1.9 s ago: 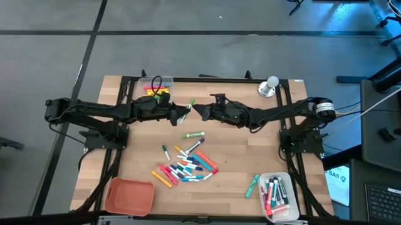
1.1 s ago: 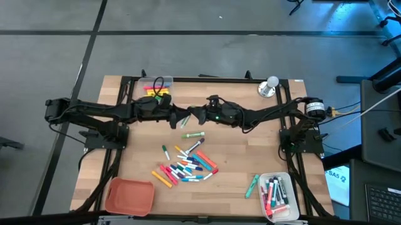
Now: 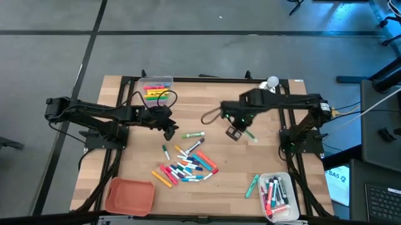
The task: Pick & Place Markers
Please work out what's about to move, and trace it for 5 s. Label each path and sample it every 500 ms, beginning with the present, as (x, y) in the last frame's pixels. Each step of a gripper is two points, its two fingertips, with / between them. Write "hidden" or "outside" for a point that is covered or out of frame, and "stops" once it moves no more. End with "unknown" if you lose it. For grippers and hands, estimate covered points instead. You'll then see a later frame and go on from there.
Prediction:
green and white marker: (247, 133) (255, 149) (258, 158) (261, 168) (263, 173) (265, 177) (276, 189) (286, 204) (288, 202) (287, 198) (285, 195)
robot's left gripper: (176, 124)/(179, 128) (182, 125)/(184, 129) (186, 126)/(188, 131) (185, 126)/(188, 130) (185, 124)/(188, 130) (190, 120)/(192, 128) stops
robot's right gripper: (239, 127)/(240, 125) (246, 141)/(248, 139) (257, 156)/(259, 154) (251, 159)/(253, 158) (251, 159)/(253, 157) (253, 164)/(255, 163) (264, 180)/(267, 179) (272, 193)/(274, 191) (274, 190)/(277, 188) (276, 187)/(279, 185) (270, 185)/(272, 183)

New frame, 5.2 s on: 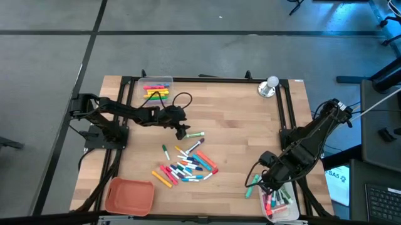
green and white marker: (193, 134) (193, 134) (193, 134) (193, 134) (193, 133) (192, 126) (191, 116) (189, 107) (190, 106) (190, 98) (190, 100)
robot's left gripper: (187, 120)/(190, 127) (192, 124)/(193, 132) (197, 130)/(197, 139) (191, 131)/(192, 139) (188, 135)/(188, 137) (189, 127)/(190, 129) (188, 117)/(189, 118) (185, 113)/(186, 114) (187, 112)/(188, 113) (187, 105)/(188, 106) (188, 107)/(188, 108)
robot's right gripper: (272, 182)/(274, 180) (276, 190)/(278, 188) (275, 191)/(280, 190) (268, 180)/(278, 177) (251, 144)/(257, 142) (234, 135)/(239, 132) (205, 115)/(209, 114) (198, 103)/(204, 100) (198, 103)/(203, 100) (191, 100)/(196, 98) (183, 101)/(186, 100)

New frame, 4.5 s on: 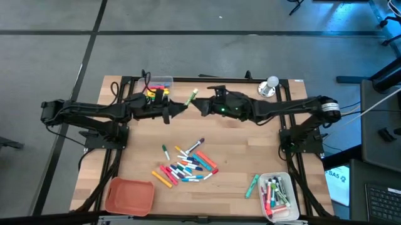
green and white marker: (190, 98) (190, 100) (191, 102) (206, 112) (245, 140) (274, 186) hidden (275, 199) (277, 197) stops
robot's left gripper: (187, 105)/(188, 106) (188, 107)/(188, 108) (188, 107)/(188, 108) (186, 112)/(187, 115) (181, 115)/(183, 120) (180, 116)/(183, 121) (192, 127)/(194, 132) (192, 133)/(194, 138) (195, 133)/(197, 138) (199, 139)/(201, 144) (197, 139)/(198, 141)
robot's right gripper: (191, 100)/(196, 98) (183, 101)/(186, 100) (184, 102)/(185, 101) (200, 107)/(202, 106) (241, 139)/(244, 138) (271, 184)/(273, 182) (278, 200)/(282, 198) (279, 194)/(285, 192) (251, 174)/(256, 172) (238, 164)/(243, 161) (235, 157)/(238, 153)

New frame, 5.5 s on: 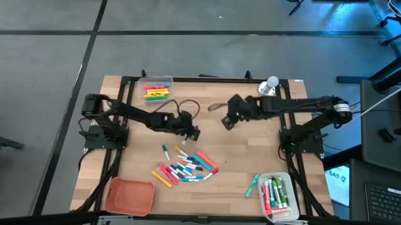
purple-capped marker: (190, 135) (192, 123) (193, 112) (195, 105) (200, 107) (204, 106) (206, 105) (219, 117) (245, 144) hidden hidden
robot's left gripper: (194, 131)/(196, 132) (199, 124)/(200, 125) (195, 100)/(196, 100) (197, 96)/(198, 96) (200, 97)/(201, 98) (207, 97)/(207, 97) (208, 97)/(209, 97) (201, 104)/(204, 106) (186, 130)/(188, 136) (197, 148)/(196, 155) (205, 153)/(204, 160)
robot's right gripper: (227, 115)/(231, 112) (204, 118)/(204, 118) (203, 117)/(204, 115) (203, 116)/(203, 112) (202, 115)/(203, 111) (200, 113)/(201, 111) (202, 113)/(203, 112) (217, 125)/(219, 124) (248, 153)/(250, 152) (273, 194)/(276, 193) (277, 202)/(286, 199)

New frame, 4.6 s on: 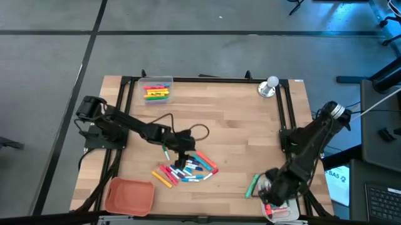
orange highlighter: (207, 159) (207, 159) (207, 159) (205, 156) (185, 158) (155, 168) (151, 169) (152, 153) (157, 89) (155, 91) (156, 93)
robot's left gripper: (196, 151)/(195, 158) (207, 153)/(206, 160) (210, 156)/(209, 162) (202, 153)/(201, 156) (189, 146)/(190, 149) (141, 174)/(140, 177) (130, 190)/(130, 193) (147, 151)/(147, 154) (157, 89)/(157, 91) (153, 91)/(154, 94) (167, 98)/(169, 103)
robot's right gripper: (278, 200)/(281, 199) (275, 203)/(285, 199) (269, 195)/(279, 190) (265, 188)/(274, 183) (246, 163)/(256, 160) (235, 141)/(244, 137) (227, 146)/(235, 140) (232, 145)/(241, 139) (228, 142)/(237, 138) (226, 144)/(235, 139) (231, 142)/(240, 137)

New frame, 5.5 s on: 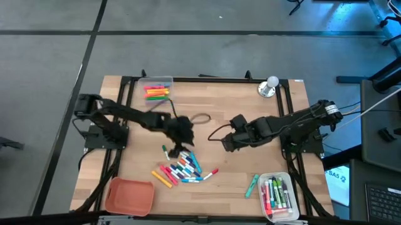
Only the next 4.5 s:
blue highlighter: (195, 162) (196, 161) (199, 153) (181, 118) (166, 90) (162, 90) (159, 90) (156, 90) stops
robot's left gripper: (194, 146)/(191, 152) (197, 154)/(194, 161) (197, 151)/(196, 153) (183, 117)/(183, 120) (161, 87)/(161, 90) (152, 85)/(153, 88) (150, 84)/(153, 90) (150, 84)/(153, 90) (161, 87)/(164, 95) (168, 143)/(165, 150)
robot's right gripper: (230, 138)/(239, 133) (230, 150)/(239, 144) (230, 153)/(239, 148) (228, 154)/(237, 149) (228, 154)/(237, 150) (226, 147)/(235, 144) (223, 143)/(232, 140) (223, 143)/(233, 139) (223, 140)/(232, 135) (222, 137)/(231, 132)

